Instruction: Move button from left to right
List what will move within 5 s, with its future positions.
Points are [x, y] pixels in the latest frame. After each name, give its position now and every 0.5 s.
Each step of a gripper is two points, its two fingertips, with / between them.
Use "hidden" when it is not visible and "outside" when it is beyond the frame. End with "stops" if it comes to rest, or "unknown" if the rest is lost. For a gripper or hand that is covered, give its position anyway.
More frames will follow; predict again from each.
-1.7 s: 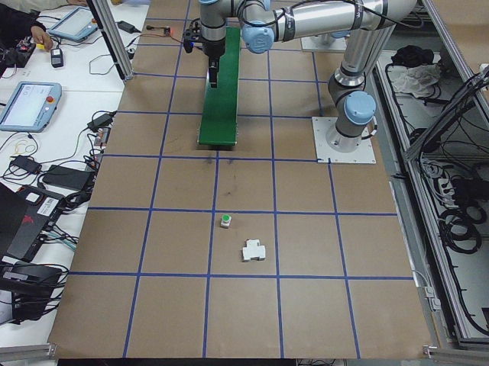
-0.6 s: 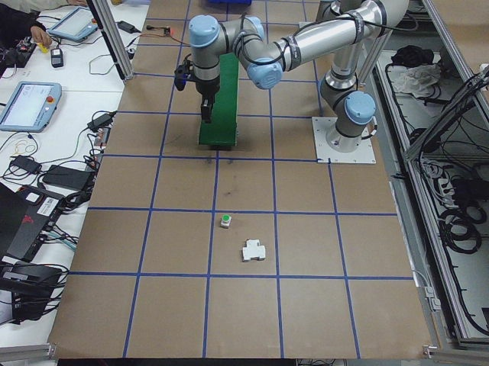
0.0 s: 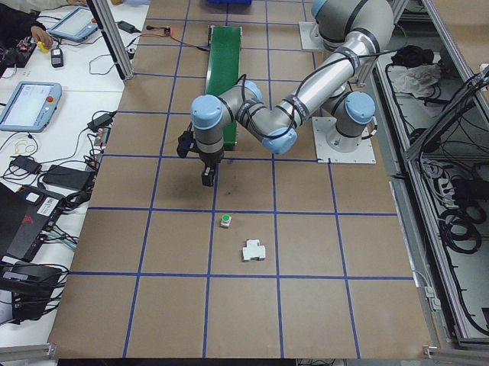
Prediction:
green push button: [226, 221] [226, 221] [226, 221] [226, 221] [226, 221] [226, 221] [224, 215] [220, 203] [214, 171] [208, 139] [205, 120]
robot's left gripper: [210, 183]/[217, 161] [215, 221]/[222, 199] [219, 229]/[226, 207] [223, 234]/[229, 212] [222, 235]/[227, 218] [222, 231]/[225, 221] [224, 225]/[224, 225] [218, 205]/[218, 205] [203, 157]/[203, 157] [200, 125]/[200, 125] [206, 124]/[206, 124]

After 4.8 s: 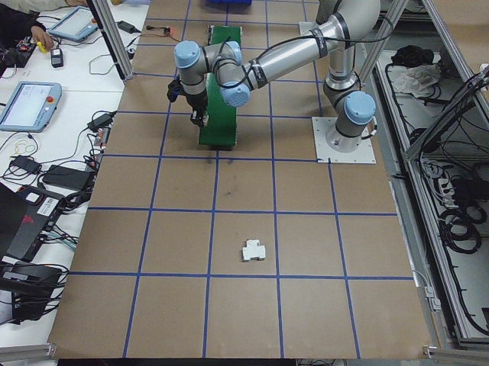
green push button: [204, 119] [208, 122] [211, 125] [214, 125] [216, 116] [217, 105] [218, 93] [219, 82] [219, 74] hidden hidden
robot's left gripper: [203, 122]/[203, 122] [211, 127]/[211, 127] [211, 135]/[213, 125] [211, 136]/[213, 119] [219, 117]/[218, 100] [228, 103]/[227, 86] stops
robot's right gripper: outside outside outside outside outside [231, 1]/outside [220, 16]/[220, 7] [218, 33]/[217, 26] [219, 44]/[219, 39] [220, 53]/[221, 48] [220, 58]/[221, 54]

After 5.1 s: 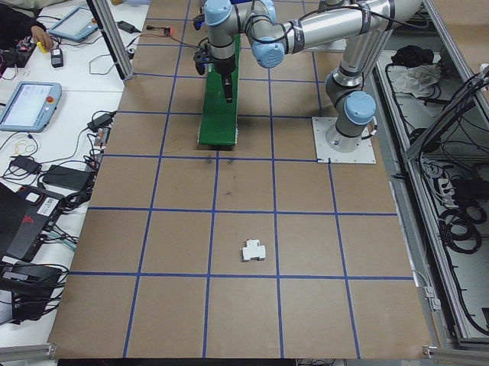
robot's right gripper: [220, 57]/[221, 55] [223, 54]/[223, 54] [218, 36]/[218, 36] [215, 1]/[215, 1] outside outside outside outside outside outside outside

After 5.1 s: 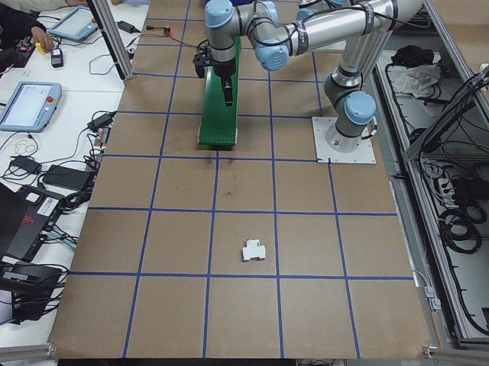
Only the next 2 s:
robot's left gripper: [229, 105]/[226, 88] [229, 100]/[227, 83] [229, 91]/[228, 75] stops

